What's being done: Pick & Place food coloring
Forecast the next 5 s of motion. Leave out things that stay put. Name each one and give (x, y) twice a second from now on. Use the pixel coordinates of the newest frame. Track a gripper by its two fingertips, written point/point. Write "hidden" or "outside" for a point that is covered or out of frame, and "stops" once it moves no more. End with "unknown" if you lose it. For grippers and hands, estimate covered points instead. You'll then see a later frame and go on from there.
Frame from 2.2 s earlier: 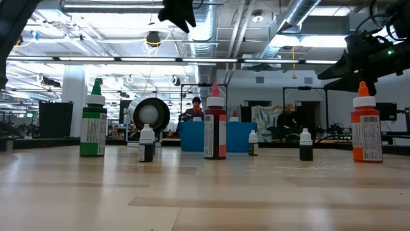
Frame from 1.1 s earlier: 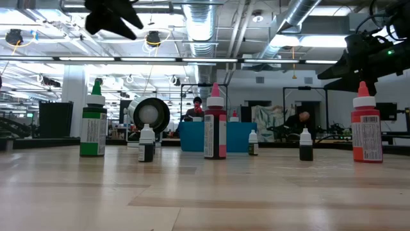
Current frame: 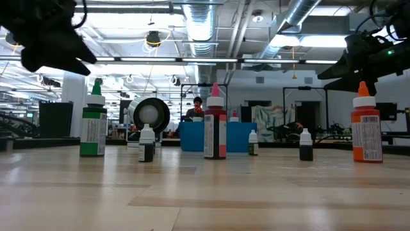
green food coloring bottle: (94, 121) (94, 121) (94, 121) (94, 121) (94, 121) (94, 121) (94, 121) (94, 121) (94, 120) (112, 91) (155, 47)
robot's left gripper: (91, 74)/(96, 63) (71, 78)/(73, 66) (69, 79)/(71, 67) (75, 77)/(78, 62) (73, 85)/(77, 72) (77, 102)/(84, 93) (98, 107)/(105, 98) (104, 113)/(111, 105) (106, 111)/(108, 108) (122, 86)/(125, 81) (163, 34)/(167, 30)

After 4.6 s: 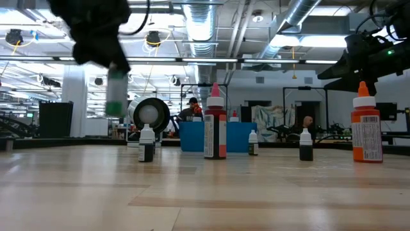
green food coloring bottle: (117, 83) (164, 39) (183, 53) (201, 67) (216, 78) hidden hidden hidden hidden hidden hidden
robot's left gripper: (130, 74)/(133, 70) (169, 28)/(173, 25) (181, 23)/(185, 20) (205, 46)/(208, 44) (219, 72)/(222, 72) (218, 102)/(220, 103) (216, 110)/(218, 111) (216, 112)/(219, 113) (215, 116)/(218, 118) stops

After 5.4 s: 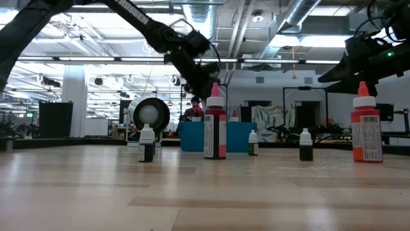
robot's left gripper: (214, 102)/(220, 103) (205, 61)/(210, 58) (201, 37)/(205, 31) (203, 40)/(208, 32) (168, 50)/(172, 44) (132, 45)/(134, 37) (118, 48)/(119, 38) (107, 46)/(107, 35) (103, 55)/(103, 45) stops
robot's right gripper: (319, 83)/(324, 91) (318, 82)/(324, 90) (318, 81)/(323, 90) (321, 55)/(321, 67) (324, 45)/(322, 60) outside/(333, 14) outside (368, 8)/(360, 19) outside/(400, 55) (408, 62)/(393, 69) (387, 82)/(366, 86)

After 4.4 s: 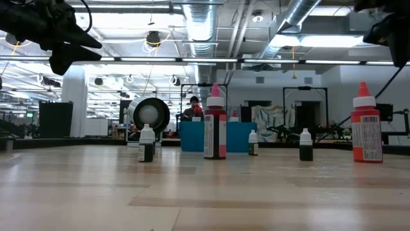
orange food coloring bottle: (366, 125) (366, 125) (366, 125) (363, 126) (363, 125) (363, 125) (342, 109) (303, 84) (264, 64) (235, 68) (225, 84)
robot's left gripper: (102, 57)/(102, 47) (102, 57)/(102, 47) (101, 58)/(101, 48) (101, 58)/(101, 48) (101, 58)/(101, 48) (101, 58)/(101, 48) (101, 58)/(101, 49) (104, 46)/(101, 37) (104, 44)/(101, 36) (101, 46)/(97, 38) (102, 54)/(98, 46)
robot's right gripper: outside/(400, 66) (393, 76)/(371, 82) (369, 98)/(351, 98) (370, 117)/(353, 116) (366, 116)/(354, 116) (365, 116)/(354, 116) (343, 100)/(335, 101) (307, 71)/(302, 73) (266, 50)/(265, 52) (234, 60)/(235, 60) (227, 80)/(227, 79)

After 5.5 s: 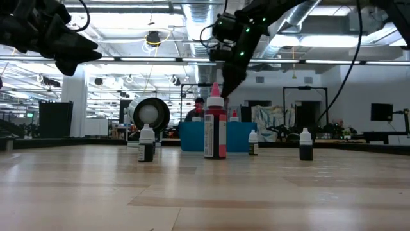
robot's left gripper: (102, 55)/(98, 47) (102, 56)/(99, 48) (103, 56)/(99, 48) (103, 56)/(99, 48) (103, 56)/(99, 48) (103, 56)/(99, 47) (102, 55)/(99, 47) (102, 54)/(98, 46) (100, 52)/(95, 43) (95, 47)/(87, 36) (95, 48)/(87, 36)
robot's right gripper: (222, 100)/(222, 98) (226, 113)/(225, 111) (225, 117)/(224, 114) (222, 124)/(222, 121) (222, 124)/(221, 119) (223, 122)/(223, 115) (224, 102)/(223, 95) (236, 82)/(235, 83) (249, 19)/(242, 27) (246, 34)/(237, 41) (233, 46)/(224, 52)

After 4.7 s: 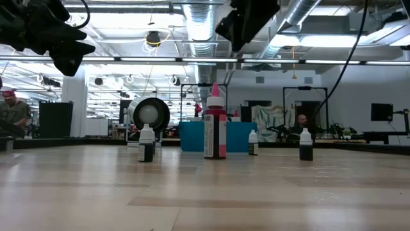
robot's left gripper: (95, 48)/(87, 37) (94, 48)/(85, 36) (89, 51)/(79, 39) (87, 54)/(77, 43) stops
robot's right gripper: (246, 42)/(237, 49) (220, 50)/(211, 56) (214, 88)/(204, 94) (217, 91)/(207, 97) (219, 91)/(209, 98) (220, 98)/(210, 103) (215, 97)/(208, 101) (218, 103)/(211, 107) (218, 107)/(212, 110) (218, 108)/(214, 110) (214, 92)/(212, 94)

